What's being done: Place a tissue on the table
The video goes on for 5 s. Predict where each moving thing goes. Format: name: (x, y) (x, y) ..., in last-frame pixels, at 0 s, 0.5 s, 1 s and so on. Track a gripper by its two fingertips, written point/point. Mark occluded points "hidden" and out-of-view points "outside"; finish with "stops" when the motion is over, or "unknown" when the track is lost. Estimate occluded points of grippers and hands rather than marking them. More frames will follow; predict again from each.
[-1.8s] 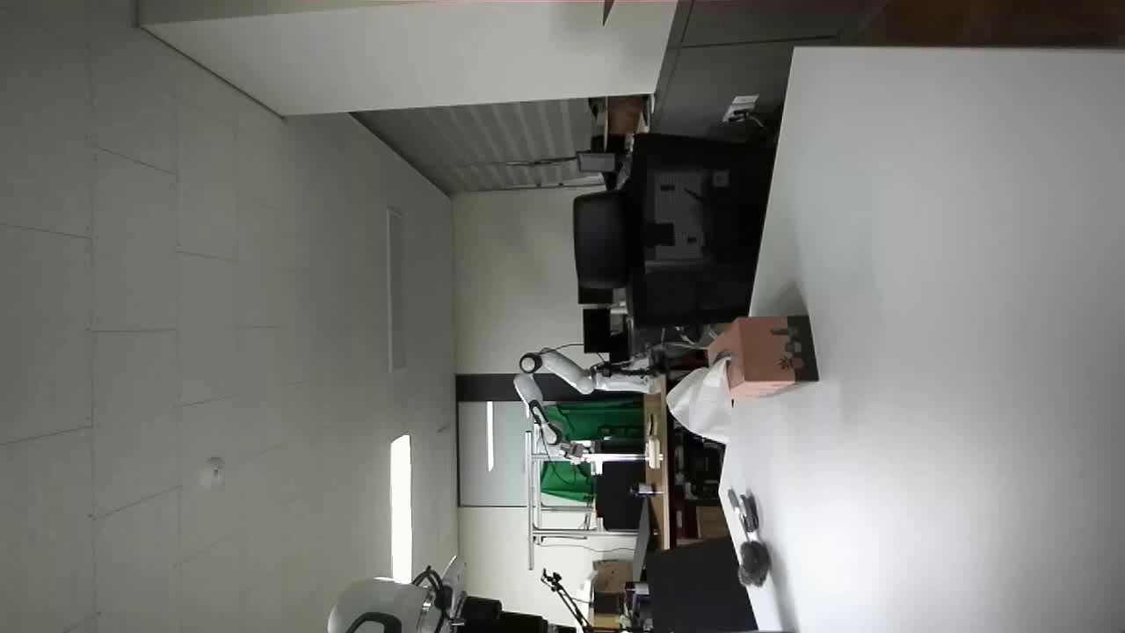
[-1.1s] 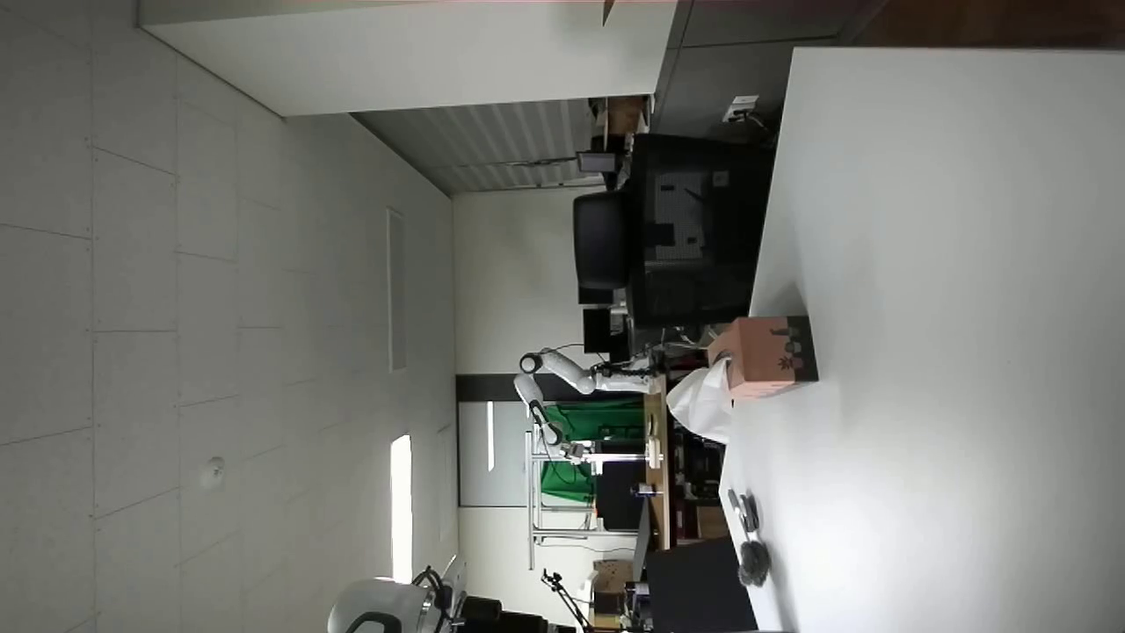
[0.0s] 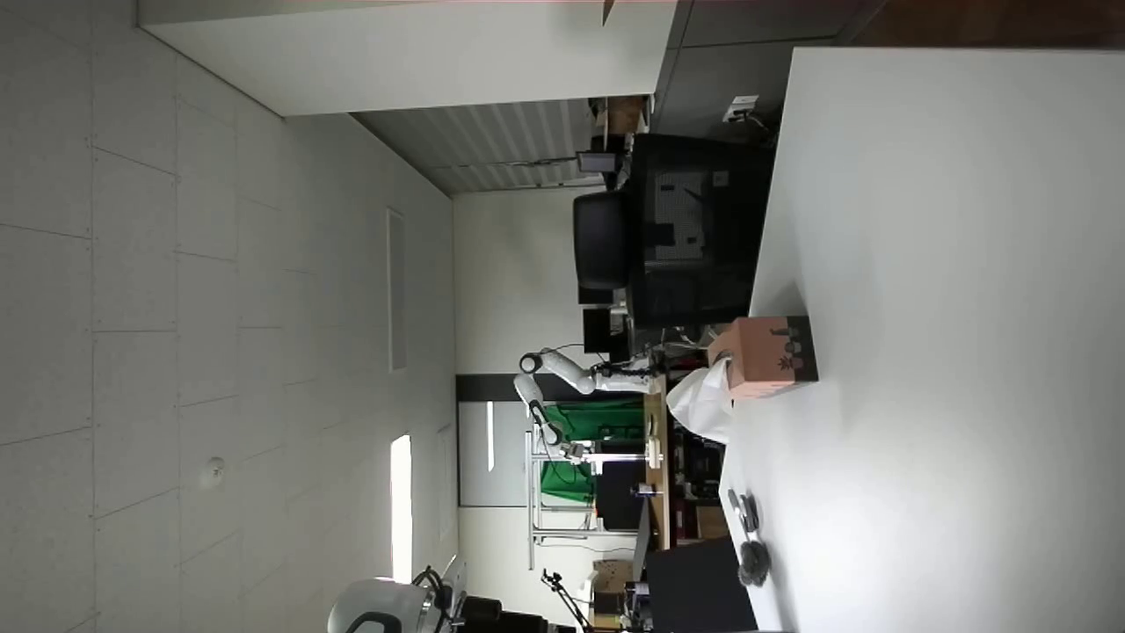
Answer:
gripper: outside outside (586, 548)/(592, 571) (599, 474)/(598, 492) (599, 470)/(598, 487) (599, 470)/(598, 487) (601, 458)/(599, 476) (627, 430)/(626, 454) (654, 425)/(651, 450) (664, 426)/(662, 450) (664, 426)/(661, 450)

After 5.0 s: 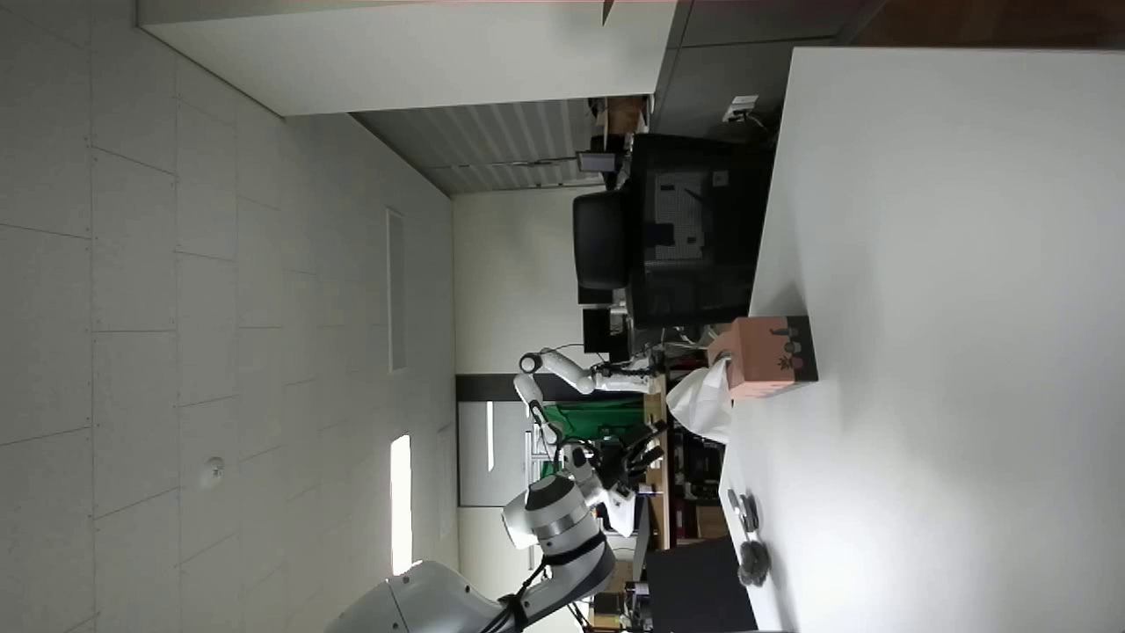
white tissue: (703, 401) (703, 401) (703, 401) (703, 401) (703, 401) (702, 400) (702, 400) (690, 403) (666, 411) (642, 418) (647, 443)
gripper: (664, 426)/(661, 450) (664, 426)/(661, 450) (665, 420)/(663, 444) (672, 411)/(671, 434) (682, 408)/(685, 429) (690, 408)/(694, 420) (692, 408)/(694, 410) (680, 398)/(680, 398) (646, 392)/(646, 392) (606, 415)/(606, 415) (599, 455)/(599, 455)

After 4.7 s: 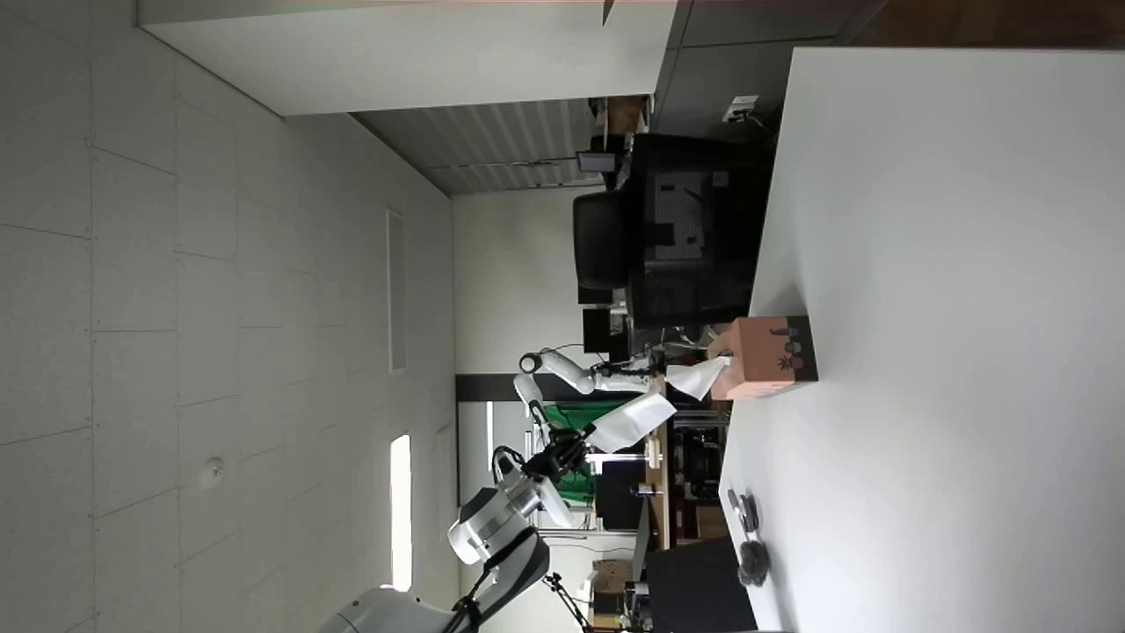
white tissue: (631, 422) (660, 462) (690, 502) (719, 541) (735, 561) (734, 577) (724, 589) (724, 590) (728, 600) (736, 596) (763, 581)
gripper: (594, 428)/(594, 428) (613, 479)/(613, 480) (645, 517)/(645, 517) (682, 539)/(682, 539) (700, 540)/(700, 540) (684, 567)/(684, 567) (681, 566)/(681, 566) (681, 566)/(681, 566) (682, 573)/(681, 574) (691, 568)/(690, 568) (724, 551)/(724, 551)

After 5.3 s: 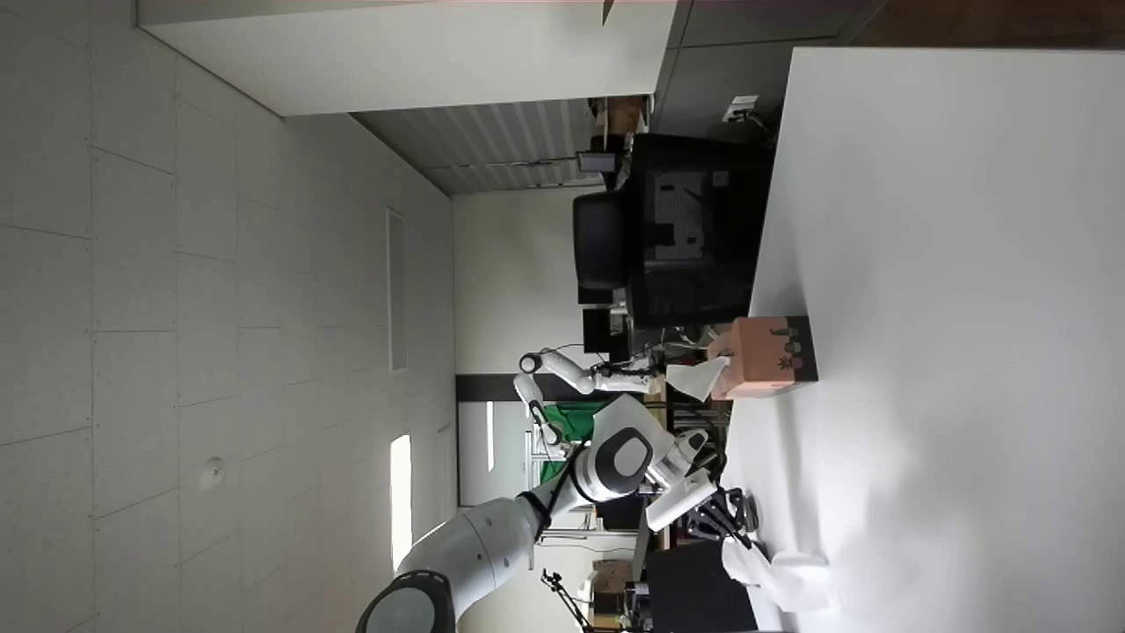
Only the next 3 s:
white tissue: (777, 577) (775, 566) (774, 556) (776, 552) (787, 553) (795, 555) (796, 556)
gripper: (747, 547)/(747, 548) (767, 532)/(757, 541) (756, 505)/(741, 533) (747, 495)/(735, 530) (727, 493)/(718, 529) (716, 503)/(707, 539) (717, 504)/(708, 540)

